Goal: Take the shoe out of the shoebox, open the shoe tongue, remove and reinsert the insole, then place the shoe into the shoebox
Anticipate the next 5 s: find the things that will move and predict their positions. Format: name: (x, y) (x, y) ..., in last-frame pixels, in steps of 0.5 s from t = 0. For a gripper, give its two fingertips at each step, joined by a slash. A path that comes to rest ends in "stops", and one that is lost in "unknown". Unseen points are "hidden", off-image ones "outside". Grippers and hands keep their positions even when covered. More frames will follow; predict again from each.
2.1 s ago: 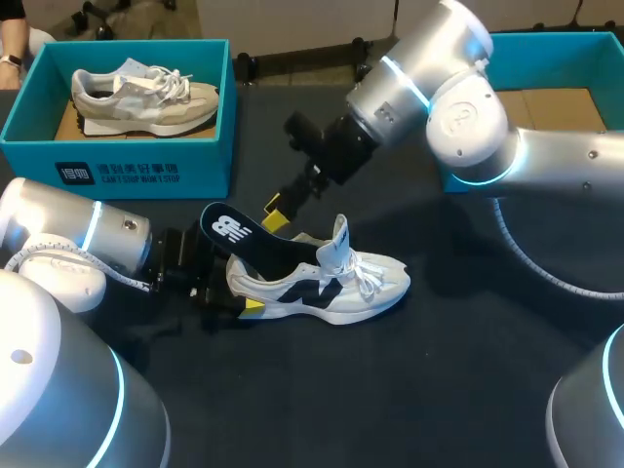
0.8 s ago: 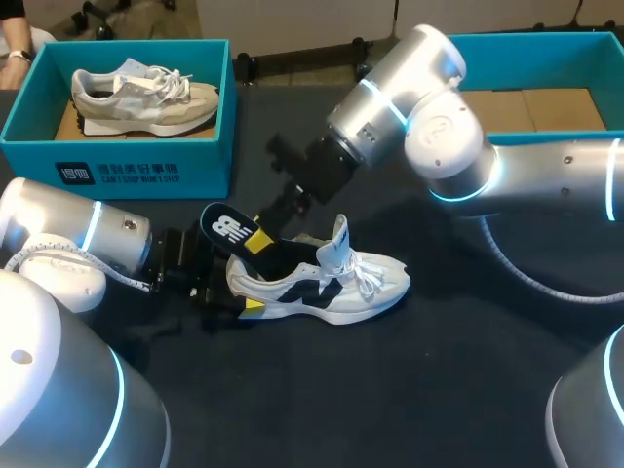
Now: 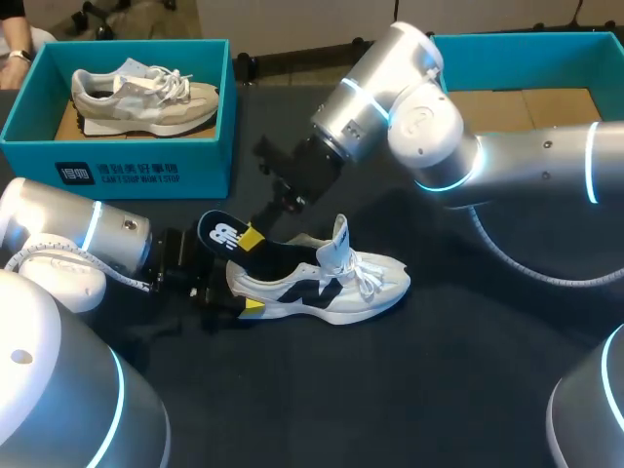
black insole with blue underside: (270, 252) (267, 238) (268, 203) (266, 174) (266, 172) (265, 96) (265, 65) (267, 62) (291, 55) (314, 51) (325, 55)
robot's right gripper: (242, 248)/(242, 247) (241, 228)/(241, 228) (239, 185)/(239, 184) (234, 147)/(234, 146) (232, 143)/(232, 142) (233, 70)/(233, 69) (236, 32)/(236, 32) (237, 32)/(237, 32) (258, 10)/(258, 10) outside outside

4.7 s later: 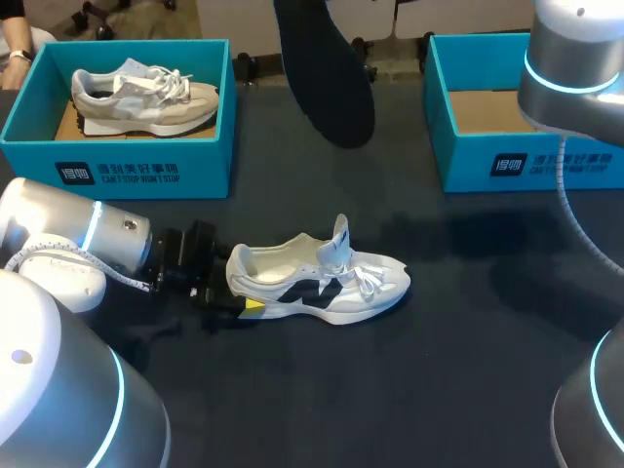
black insole with blue underside: (321, 51) (328, 58) (335, 66) (354, 78) (373, 89) (373, 104) (361, 122) (368, 128) (370, 131) stops
robot's right gripper: outside outside outside outside (359, 12)/(359, 13) (358, 36)/(358, 37) (347, 53)/(347, 54) (351, 59)/(351, 60) (352, 59)/(352, 60) (349, 66)/(349, 66) (349, 69)/(348, 69)

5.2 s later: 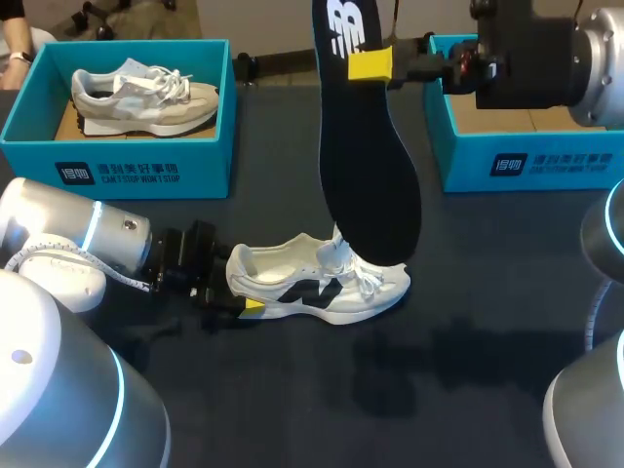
robot's left gripper: (262, 270)/(262, 305) (261, 268)/(261, 307) (258, 262)/(257, 302) (251, 258)/(248, 298) (247, 260)/(243, 299) (245, 253)/(242, 293) (249, 242)/(245, 284) (253, 238)/(249, 280) (255, 234)/(252, 276) (275, 212)/(273, 254) (296, 221)/(296, 259)

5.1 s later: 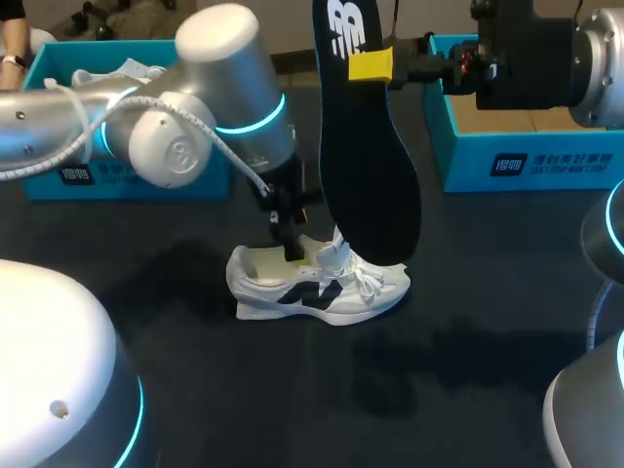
white sneaker with black logo: (318, 283) (318, 283) (317, 282) (315, 279) (314, 275) (312, 270) (307, 256) (324, 260) (330, 275) stops
robot's left gripper: (301, 224)/(301, 262) (303, 244)/(303, 272) (307, 265)/(307, 271) (309, 261)/(309, 263) (318, 249)/(317, 250) (314, 255)/(313, 255) (316, 245)/(314, 245) (333, 249)/(332, 248) (342, 265)/(340, 265) (349, 279)/(337, 276) (376, 258)/(331, 255)

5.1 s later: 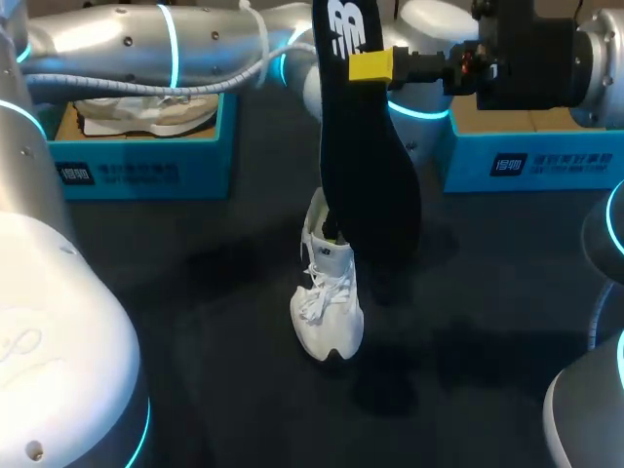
black insole with blue underside: (368, 135) (372, 132) (377, 130) (402, 113) (436, 129) (459, 137) (445, 116) (433, 103) (416, 111) (390, 129) (372, 137)
robot's left gripper: (378, 252)/(332, 250) (394, 219)/(344, 222) (393, 183)/(340, 192) (380, 160)/(324, 176) (349, 138)/(292, 159) (327, 134)/(271, 159) (311, 120)/(261, 150) (299, 117)/(257, 154) (296, 120)/(258, 158) (292, 113)/(262, 155) (286, 106)/(269, 151)
robot's right gripper: (349, 69)/(349, 70) (349, 69)/(349, 70) (361, 61)/(361, 62) (397, 39)/(397, 40) (432, 58)/(432, 60) (450, 68)/(450, 70) (433, 46)/(433, 48) (414, 35)/(414, 37) (396, 50)/(396, 52) (383, 72)/(383, 73) (372, 82)/(372, 83)

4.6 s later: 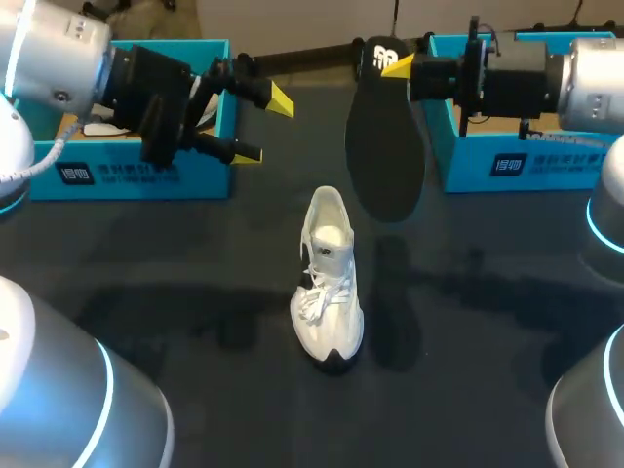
black insole with blue underside: (385, 133) (369, 137) (347, 142) (332, 141) (319, 139) (314, 138) (302, 135) (287, 133) (280, 132) (279, 129) (276, 128)
robot's left gripper: (290, 113)/(262, 155) (286, 105)/(271, 150) (289, 108)/(285, 154) (309, 107)/(307, 152) (325, 114)/(324, 134) (325, 121)/(325, 124) (313, 121)/(313, 125) (298, 119)/(298, 123) (292, 118)/(293, 122) stops
robot's right gripper: (382, 75)/(382, 77) (368, 83)/(368, 84) (347, 88)/(347, 89) (327, 86)/(327, 88) (318, 83)/(318, 85) (317, 84)/(317, 91) (318, 72)/(320, 121) (351, 99)/(352, 153) (409, 83)/(408, 135) (419, 84)/(418, 134) (419, 84)/(418, 134)

